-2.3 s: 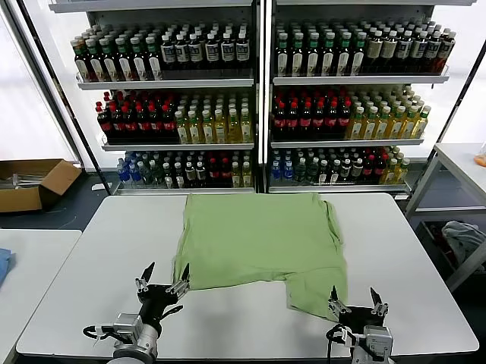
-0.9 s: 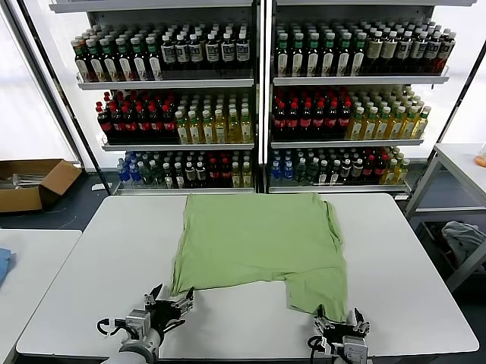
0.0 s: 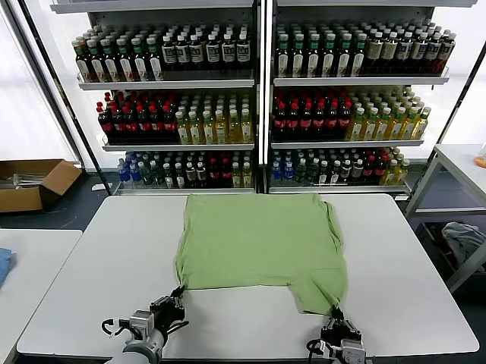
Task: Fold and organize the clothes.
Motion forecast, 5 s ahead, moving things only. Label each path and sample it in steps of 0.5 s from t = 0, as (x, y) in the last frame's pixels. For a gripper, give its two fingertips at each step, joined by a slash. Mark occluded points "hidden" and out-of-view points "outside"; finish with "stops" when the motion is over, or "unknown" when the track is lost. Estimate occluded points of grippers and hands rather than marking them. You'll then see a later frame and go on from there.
green polo shirt: (262, 244) (262, 242) (261, 234) (260, 224) stops
robot's left gripper: (182, 285)/(184, 286) (184, 266)/(185, 267) (183, 246)/(184, 246) (181, 232)/(182, 232) (185, 226)/(187, 226) (188, 225)/(189, 225) (181, 226)/(192, 226) (172, 232)/(198, 232) (172, 236)/(199, 237) (173, 240)/(199, 242) (179, 244)/(194, 245)
robot's right gripper: (336, 313)/(334, 313) (338, 282)/(335, 282) (335, 252)/(333, 252) (329, 231)/(327, 231) (325, 215)/(322, 215) (322, 211)/(319, 211) (328, 212)/(311, 210) (347, 226)/(319, 221) (355, 236)/(326, 232) (351, 241)/(324, 237) (347, 248)/(326, 244)

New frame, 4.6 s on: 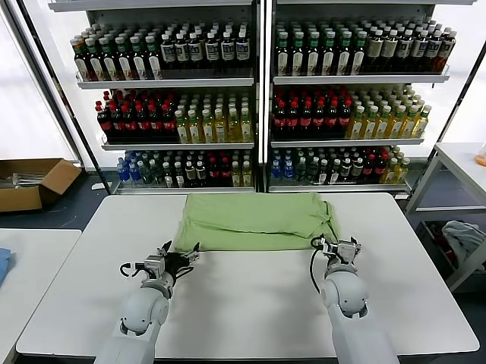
green polo shirt: (260, 221) (260, 221) (262, 224) (265, 229) (270, 247) (274, 265) stops
robot's left gripper: (173, 241)/(199, 242) (180, 244)/(192, 245) (186, 247)/(188, 247) (186, 249)/(188, 250) (180, 274)/(181, 275) (176, 302)/(184, 303) (162, 296)/(191, 298) (157, 283)/(191, 286) (164, 265)/(195, 269) (182, 233)/(209, 240) (182, 221)/(207, 227)
robot's right gripper: (351, 243)/(324, 239) (344, 249)/(326, 246) (335, 253)/(332, 253) (345, 256)/(342, 256) (361, 292)/(358, 292) (374, 309)/(354, 306) (379, 301)/(344, 297) (377, 280)/(344, 276) (362, 254)/(332, 250) (345, 212)/(318, 208) (331, 199)/(307, 194)

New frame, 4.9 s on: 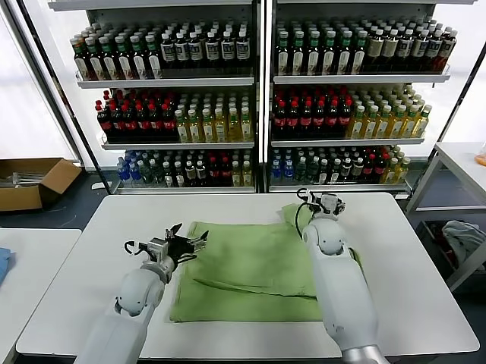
green polo shirt: (274, 268) (274, 268) (274, 268) (274, 268) (274, 268) (274, 268) (272, 269) (270, 274) (270, 283) (270, 287) (270, 287)
robot's left gripper: (183, 222)/(208, 229) (183, 218)/(207, 224) (184, 221)/(207, 226) (191, 223)/(206, 226) (200, 228)/(202, 228) (203, 223)/(204, 223) (198, 216)/(200, 216) (198, 234)/(200, 234) (198, 257)/(199, 257) (194, 268)/(196, 269) (191, 268)/(197, 270)
robot's right gripper: (334, 199)/(309, 194) (327, 203)/(303, 198) (325, 209)/(302, 204) (321, 214)/(306, 211) (313, 217)/(311, 217) (307, 206)/(306, 206) (324, 194)/(322, 194) (341, 222)/(339, 222) (350, 249)/(348, 249) (355, 263)/(353, 263) (356, 279)/(353, 278)

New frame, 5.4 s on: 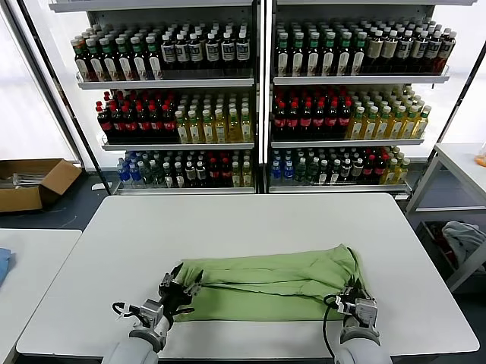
green polo shirt: (270, 287) (270, 287) (270, 287) (270, 287) (265, 286) (202, 283) (136, 279) (139, 279) (152, 280) (164, 281) (172, 282)
robot's left gripper: (184, 263)/(203, 269) (167, 263)/(198, 270) (167, 273)/(197, 275) (174, 280)/(194, 281) (181, 279)/(184, 279) (128, 267)/(130, 267) (24, 246)/(27, 246) (104, 250)/(107, 250) (171, 255)/(173, 256) (193, 263)/(195, 263) (218, 271)/(233, 271)
robot's right gripper: (359, 281)/(350, 279) (380, 258)/(350, 251) (382, 253)/(346, 245) (383, 252)/(347, 244) (382, 250)/(346, 242) (377, 246)/(341, 239) (376, 248)/(340, 241) (389, 255)/(352, 246) (398, 264)/(360, 254) (396, 267)/(359, 257) (393, 267)/(357, 257)

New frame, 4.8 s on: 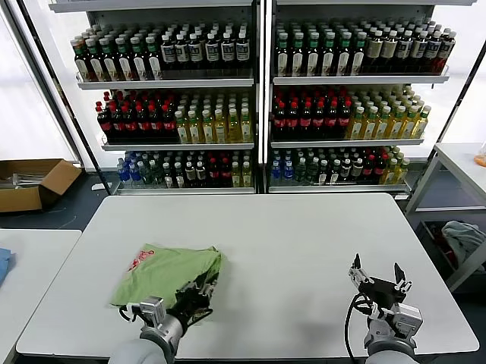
green polo shirt: (172, 282) (172, 282) (172, 282) (172, 282) (172, 282) (172, 282) (170, 281) (125, 276) (77, 265) (141, 262) (199, 272)
robot's left gripper: (209, 272)/(218, 273) (195, 254)/(219, 252) (140, 246)/(171, 247) (125, 254)/(156, 254) (127, 266)/(156, 264) (134, 269)/(149, 267) (137, 271)/(141, 271) (91, 258)/(94, 257) (51, 232)/(54, 231) (163, 243)/(165, 244) (230, 255)/(232, 255)
robot's right gripper: (394, 266)/(357, 256) (390, 266)/(353, 256) (385, 262)/(349, 254) (382, 263)/(346, 255) (381, 263)/(345, 255) (379, 263)/(343, 255) (380, 262)/(344, 254) (380, 258)/(344, 251) (377, 259)/(342, 251) (387, 269)/(351, 260) (385, 274)/(349, 265)

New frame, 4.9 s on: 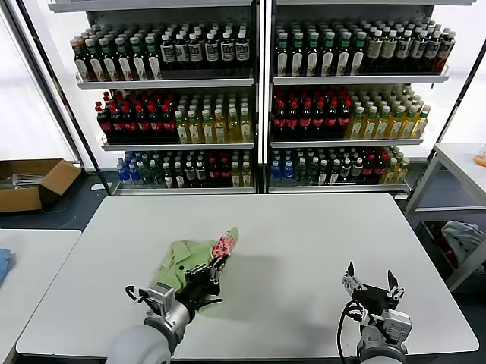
green polo shirt: (194, 269) (219, 284) (219, 284) (219, 284) (219, 284) (232, 279) (238, 279) stops
robot's left gripper: (224, 254)/(226, 255) (239, 246)/(251, 249) (205, 238)/(234, 243) (170, 240)/(201, 243) (162, 244)/(193, 246) (160, 246)/(192, 247) (164, 248)/(195, 249) (167, 253)/(198, 254) (162, 251)/(194, 252) stops
robot's right gripper: (387, 274)/(350, 265) (378, 274)/(342, 266) (331, 277)/(300, 269) (283, 280)/(257, 274) (267, 281)/(253, 279) (275, 265)/(273, 265) (307, 257)/(305, 257) (310, 264)/(302, 263) (299, 273)/(276, 270) (286, 275)/(280, 275) (289, 276)/(287, 275)

